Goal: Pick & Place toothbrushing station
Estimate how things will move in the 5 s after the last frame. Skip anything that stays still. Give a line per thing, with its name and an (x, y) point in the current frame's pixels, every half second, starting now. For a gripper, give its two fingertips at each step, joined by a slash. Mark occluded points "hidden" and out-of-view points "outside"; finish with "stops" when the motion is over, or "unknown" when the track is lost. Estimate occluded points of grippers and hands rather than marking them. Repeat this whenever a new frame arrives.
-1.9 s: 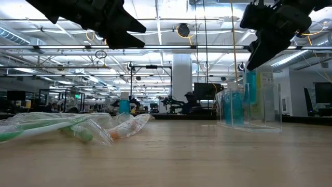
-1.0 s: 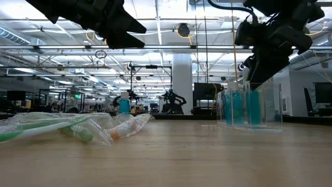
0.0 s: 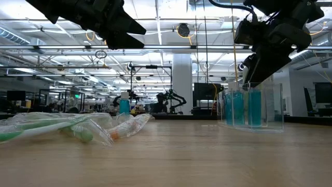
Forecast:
robot's left gripper: (145, 46)/(146, 32) (140, 54)/(142, 45) (120, 84)/(129, 80) (112, 104)/(122, 107) (118, 108)/(130, 109) (120, 105)/(131, 106) (121, 107)/(132, 107) (120, 109)/(131, 109) (123, 116)/(135, 117) (125, 115)/(134, 116) (128, 111)/(135, 113)
robot's right gripper: (250, 84)/(245, 87) (240, 44)/(234, 53) (224, 5)/(219, 13) (217, 7)/(212, 14) stops

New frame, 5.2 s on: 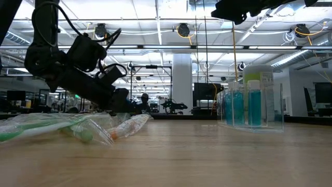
small blue mouthwash bottle: (126, 108) (126, 108) (126, 108) (129, 102) (140, 82) (163, 58) (183, 54) (187, 54) (186, 55) (186, 56) (197, 52)
robot's left gripper: (130, 109)/(137, 110) (130, 110)/(137, 111) (130, 110)/(136, 111) (134, 109)/(137, 109) (142, 82)/(145, 81) (172, 60)/(175, 58) (193, 60)/(197, 59) (193, 60)/(197, 59) (193, 60)/(197, 59) (193, 60)/(198, 58) (189, 65)/(200, 60)
robot's right gripper: (216, 6)/(212, 14) (216, 6)/(212, 14) (216, 6)/(212, 14) (216, 7)/(212, 14) (198, 16)/(196, 22) (186, 30)/(186, 35) (186, 34)/(186, 40) (186, 35)/(186, 39) (186, 38)/(186, 40) (186, 40)/(186, 42) (195, 32)/(195, 34)

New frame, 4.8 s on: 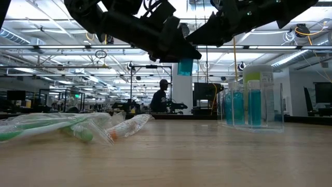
small blue mouthwash bottle: (186, 56) (213, 45) (236, 59) (241, 81) (243, 103) stops
robot's left gripper: (192, 60)/(201, 56) (186, 71)/(196, 69) (185, 73)/(195, 71) (185, 73)/(195, 71) (185, 73)/(195, 71) (177, 62)/(185, 59) (144, 55)/(149, 41) (123, 86)/(132, 73) (107, 102)/(122, 93) (102, 104)/(118, 97) (123, 115)/(138, 109)
robot's right gripper: (188, 39)/(188, 41) (213, 26)/(213, 29) (237, 39)/(236, 41) (236, 56)/(236, 58) (234, 60)/(234, 60) (231, 36)/(231, 37) (235, 8)/(231, 18) (236, 6)/(232, 16) (235, 5)/(231, 16) (232, 4)/(229, 15) (232, 6)/(229, 16)

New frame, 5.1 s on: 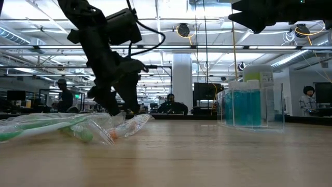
wrapped orange toothbrush: (107, 122) (107, 122) (107, 122) (108, 122) (109, 123) (109, 123) (109, 123) (113, 115) (118, 104) (123, 94) (174, 31)
robot's left gripper: (120, 118)/(136, 113) (99, 115)/(117, 115) (80, 114)/(101, 117) (108, 119)/(126, 118) (125, 114)/(137, 110) (96, 123)/(115, 125) (98, 126)/(117, 127) (105, 125)/(114, 126) (112, 124)/(116, 125) (124, 93)/(124, 93) (170, 34)/(170, 34)
robot's right gripper: (232, 6)/(229, 16) (232, 6)/(229, 16) (232, 6)/(229, 16) (232, 7)/(229, 17) (232, 7)/(229, 17) (232, 7)/(229, 17) (232, 7)/(229, 17) (232, 7)/(229, 17) (232, 7)/(229, 17) (231, 8)/(229, 18) (219, 16)/(219, 25)

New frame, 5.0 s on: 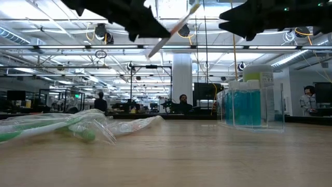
wrapped orange toothbrush: (174, 31) (181, 39) (181, 39) (180, 39) (180, 39) (181, 37) (198, 41) (221, 54) (229, 70) (224, 86) (225, 91)
robot's left gripper: (170, 34)/(170, 34) (178, 43)/(179, 43) (179, 41)/(179, 41) (179, 41)/(179, 41) (179, 42)/(179, 41) (178, 37)/(183, 31) (177, 30)/(183, 20) (174, 39)/(181, 31) (174, 39)/(181, 31) (173, 42)/(180, 33) (173, 42)/(180, 33)
robot's right gripper: (219, 16)/(219, 25) (206, 7)/(206, 21) (200, 8)/(200, 20) (200, 10)/(200, 17) (200, 12)/(200, 15) (200, 12)/(200, 13) (213, 11)/(213, 12) (225, 22)/(225, 23) (228, 39)/(228, 39) (219, 57)/(220, 57) (221, 61)/(222, 62)

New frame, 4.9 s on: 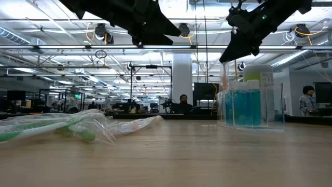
wrapped orange toothbrush: (225, 90) (225, 88) (231, 86) (239, 88) stops
wrapped orange toothbrush: (130, 127) (130, 127) (130, 127) (130, 127) (130, 127) (129, 127) (125, 127) (121, 127) (118, 127) (119, 128) (128, 125)
robot's left gripper: (173, 42)/(180, 33) (173, 42)/(180, 33) (173, 42)/(180, 33) (171, 46)/(178, 39) (152, 75)/(162, 69) (141, 124)/(155, 121) (123, 111)/(135, 110) (114, 121)/(129, 118) (98, 126)/(112, 127) (103, 125)/(114, 126) (129, 121)/(132, 119)
robot's right gripper: (221, 61)/(222, 61) (221, 59)/(222, 61) (222, 45)/(226, 50) (226, 38)/(231, 42) (215, 29)/(217, 34) (218, 6)/(217, 12) stops

